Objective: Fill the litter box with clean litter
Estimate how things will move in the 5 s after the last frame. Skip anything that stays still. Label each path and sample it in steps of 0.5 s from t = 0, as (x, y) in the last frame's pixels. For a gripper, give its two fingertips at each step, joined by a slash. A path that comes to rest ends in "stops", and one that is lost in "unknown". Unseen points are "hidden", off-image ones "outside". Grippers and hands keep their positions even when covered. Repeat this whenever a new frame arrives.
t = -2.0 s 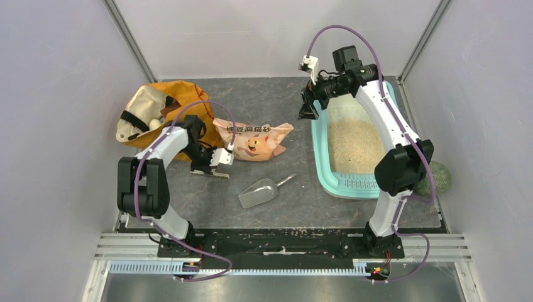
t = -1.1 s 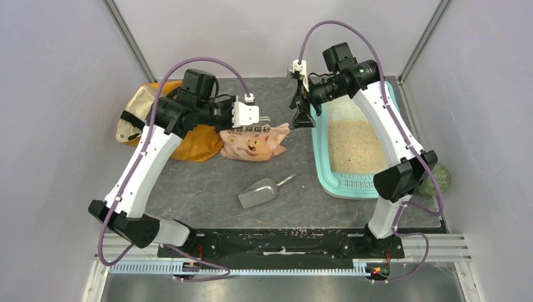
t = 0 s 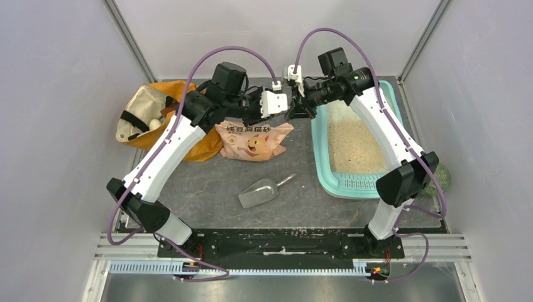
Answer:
long bag sealing clip: (279, 112) (276, 98) (276, 98) (281, 94) (281, 108) (282, 112) (283, 113) (283, 113) (284, 113) (284, 112) (288, 108)
robot's left gripper: (270, 108)/(271, 117) (239, 84)/(249, 104) (260, 104)/(263, 118) (268, 102)/(268, 102) (265, 115)/(265, 115) (270, 121)/(270, 121) (272, 121)/(272, 121) (272, 121)/(272, 121) (273, 119)/(273, 119) (273, 119)/(273, 120) (237, 93)/(243, 108)
robot's right gripper: (285, 117)/(285, 117) (291, 103)/(291, 103) (290, 105)/(290, 105) (288, 102)/(288, 96) (297, 116)/(298, 92) (286, 122)/(286, 103) (285, 119)/(285, 105) (285, 116)/(285, 107) (284, 116)/(284, 107) (284, 114)/(284, 108) (290, 108)/(291, 103)

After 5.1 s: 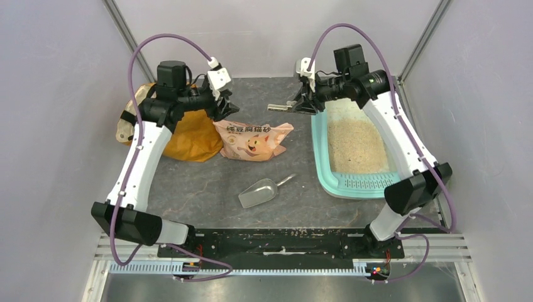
long bag sealing clip: (289, 108) (288, 110) (287, 110) (286, 110) (287, 113) (285, 112) (277, 119) (267, 125) (263, 127) stops
robot's left gripper: (233, 94)/(240, 109) (258, 107)/(261, 123) (275, 114)/(276, 118) (275, 117)/(275, 117) (270, 106)/(275, 127) (223, 104)/(230, 121) (230, 113)/(232, 129) (232, 123)/(232, 128) stops
robot's right gripper: (292, 108)/(292, 103) (290, 110)/(290, 105) (287, 110)/(287, 105) (286, 112)/(286, 105) (286, 109)/(286, 109) (284, 107)/(284, 107) (275, 117)/(275, 117) (267, 122)/(267, 122) (263, 122)/(263, 122) stops

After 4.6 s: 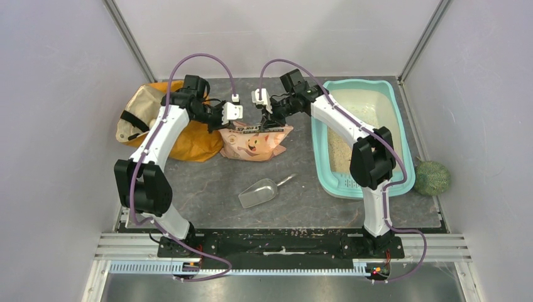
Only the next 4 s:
long bag sealing clip: (260, 128) (261, 128) (270, 127) stops
robot's left gripper: (233, 127)/(233, 127) (233, 127)/(233, 127) (233, 127)/(233, 127) (233, 127)/(233, 127) (233, 127)/(233, 127) (234, 127)/(234, 127) (234, 118)/(235, 132) (222, 87)/(233, 106) (211, 71)/(231, 79)
robot's right gripper: (261, 126)/(261, 126) (263, 125)/(263, 125) (269, 124)/(269, 124) (271, 124)/(271, 124) (271, 127)/(271, 124) (272, 134)/(272, 117) (272, 126)/(274, 107) (283, 92)/(294, 77) (343, 85)/(365, 85)

